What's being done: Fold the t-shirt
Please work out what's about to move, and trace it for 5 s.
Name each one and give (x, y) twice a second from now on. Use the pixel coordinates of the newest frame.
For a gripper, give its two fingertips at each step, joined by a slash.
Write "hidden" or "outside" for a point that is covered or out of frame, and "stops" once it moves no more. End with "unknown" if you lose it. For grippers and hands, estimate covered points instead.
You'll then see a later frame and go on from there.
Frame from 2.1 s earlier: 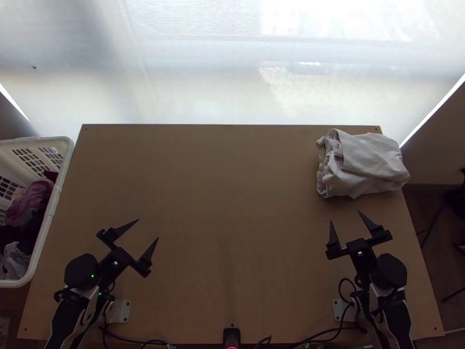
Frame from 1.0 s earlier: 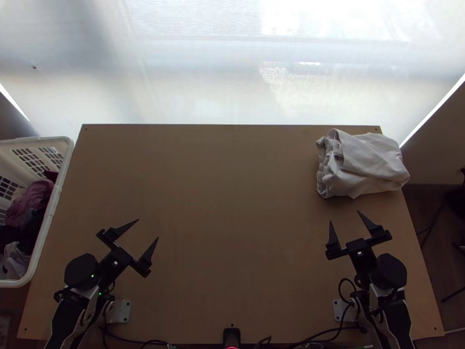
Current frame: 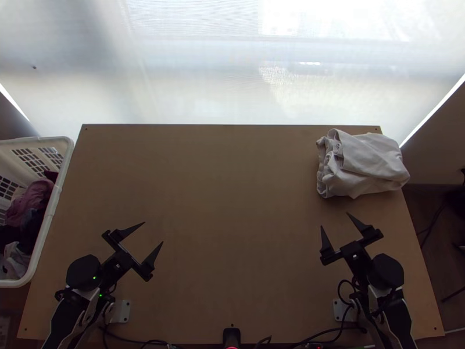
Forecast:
robot's left gripper: (148, 226)/(166, 247) (152, 228)/(169, 250) (146, 223)/(166, 244) (70, 209)/(101, 209) (15, 210)/(45, 201) outside/(15, 211) outside/(5, 215) outside/(19, 217) outside/(18, 211) (5, 217)/(18, 216) (8, 209)/(8, 209)
robot's right gripper: (319, 227)/(346, 212) (314, 230)/(339, 214) (316, 231)/(341, 215) (324, 218)/(353, 206) (346, 176)/(380, 169) (351, 166)/(389, 162) (360, 167)/(400, 164) (359, 170)/(398, 166) (357, 172)/(395, 168) (353, 172)/(392, 167) (346, 170)/(384, 164)

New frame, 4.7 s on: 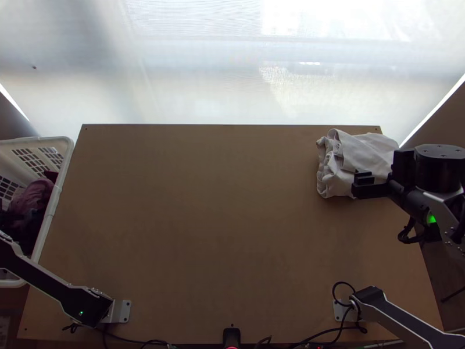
mauve t-shirt: (29, 201) (31, 195) (55, 191) (154, 205) (207, 225) (222, 228) stops
robot's left gripper: (12, 216)/(14, 216) (3, 195)/(3, 195) (35, 174)/(35, 174) (155, 198)/(155, 198) (236, 230)/(238, 233) (229, 204)/(241, 230) (161, 204)/(172, 226) (153, 206)/(165, 227) (161, 210)/(168, 221) (163, 214)/(163, 214) (144, 204)/(144, 204)
robot's right gripper: (352, 170)/(390, 166) (334, 174)/(369, 165) (315, 187)/(347, 175) (311, 205)/(340, 192) (325, 222)/(355, 210) (324, 227)/(353, 217) (282, 249)/(304, 233) (255, 254)/(274, 237) (253, 260)/(270, 246) (258, 247)/(259, 246) (273, 249)/(274, 248)

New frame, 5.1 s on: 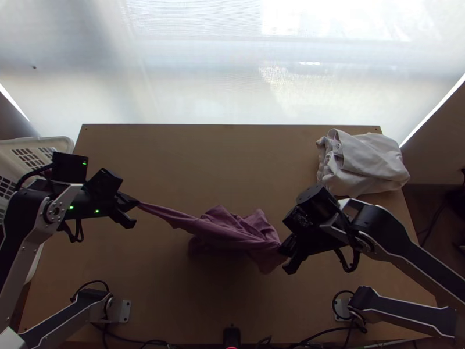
mauve t-shirt: (226, 234) (216, 228) (214, 218) (215, 214) (214, 215) (214, 216) (214, 216) (213, 216) (211, 218) (208, 225) (209, 227)
robot's left gripper: (138, 204)/(138, 204) (127, 193)/(127, 193) (133, 157)/(133, 157) (135, 155)/(145, 160) (156, 169)/(175, 185) (185, 219)/(193, 244) (190, 221)/(196, 244) (189, 231)/(190, 233) (171, 218)/(171, 218) (142, 224)/(142, 224) (136, 214)/(136, 214)
robot's right gripper: (276, 253)/(277, 252) (277, 244)/(277, 244) (255, 201)/(255, 201) (242, 198)/(259, 190) (253, 229)/(271, 213) (263, 258)/(278, 238) (262, 260)/(276, 241) (261, 249)/(267, 241) (267, 248)/(267, 248) (284, 251)/(284, 250) (293, 218)/(294, 217)

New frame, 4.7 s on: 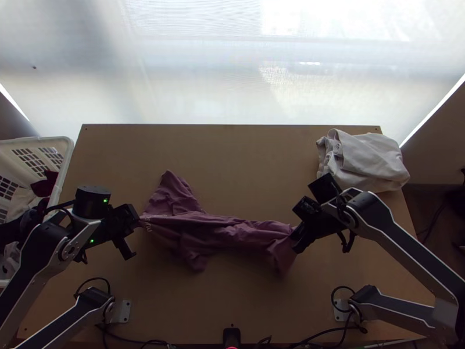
mauve t-shirt: (207, 228) (210, 227) (213, 225) (216, 223) (216, 223) (216, 223) (216, 223) (216, 223) (217, 225) (218, 224) (216, 221)
robot's left gripper: (136, 221)/(136, 221) (142, 214)/(142, 214) (148, 217)/(149, 218) (127, 201)/(142, 222) (116, 191)/(134, 211) (139, 175)/(155, 195) (160, 170)/(172, 188) (167, 171)/(178, 187) (171, 187)/(171, 187) (161, 215)/(161, 215) (187, 243)/(187, 243)
robot's right gripper: (289, 239)/(289, 239) (293, 212)/(293, 212) (292, 201)/(292, 201) (287, 213)/(301, 206) (287, 239)/(300, 228) (288, 245)/(301, 233) (287, 235)/(297, 226) (286, 230)/(296, 221) (289, 224)/(290, 223) (284, 198)/(284, 198) (257, 171)/(258, 171)

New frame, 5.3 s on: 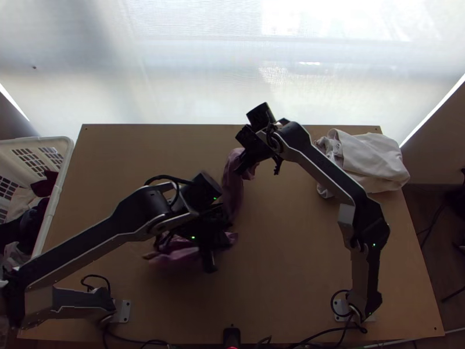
mauve t-shirt: (212, 218) (232, 231) (244, 239) stops
robot's left gripper: (224, 247)/(224, 247) (285, 232)/(292, 260) (248, 185)/(258, 218) (209, 152)/(217, 178) (216, 147)/(222, 171) (218, 146)/(224, 171) (224, 147)/(229, 172) (233, 147)/(240, 171) (236, 165)/(244, 187) (247, 167)/(255, 189) (252, 176)/(264, 196)
robot's right gripper: (240, 160)/(241, 160) (224, 166)/(231, 159) (248, 177)/(262, 168) (269, 229)/(285, 215) (275, 263)/(287, 244) (270, 253)/(279, 236) (272, 248)/(278, 238) (275, 241)/(275, 241) (282, 234)/(282, 234) (285, 233)/(285, 233) (288, 231)/(288, 231)

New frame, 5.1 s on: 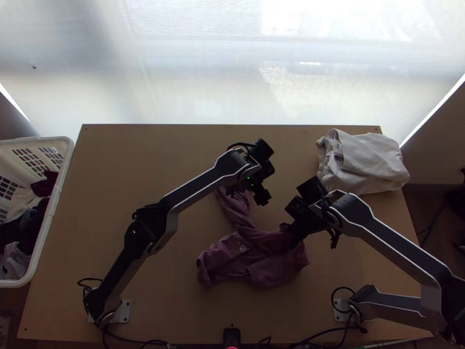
mauve t-shirt: (248, 238) (248, 238) (248, 234) (248, 229) (245, 205) (211, 181) (202, 191) (204, 208) (209, 201) (211, 192) (209, 192)
robot's left gripper: (254, 179)/(265, 199) (249, 179)/(258, 198) (247, 183)/(249, 187) (239, 168)/(239, 168) (190, 121)/(190, 121) (120, 108)/(120, 108) (99, 153)/(99, 153) (109, 189)/(109, 189) (114, 130)/(117, 131) (99, 123)/(125, 133) (149, 196)/(161, 221)
robot's right gripper: (288, 231)/(288, 231) (290, 230)/(290, 230) (290, 230)/(290, 230) (291, 229)/(291, 229) (293, 204)/(293, 204) (298, 178)/(298, 178) (299, 196)/(299, 196) (297, 208)/(297, 208) (292, 186)/(292, 186) (291, 192)/(291, 192) (285, 199)/(285, 199)

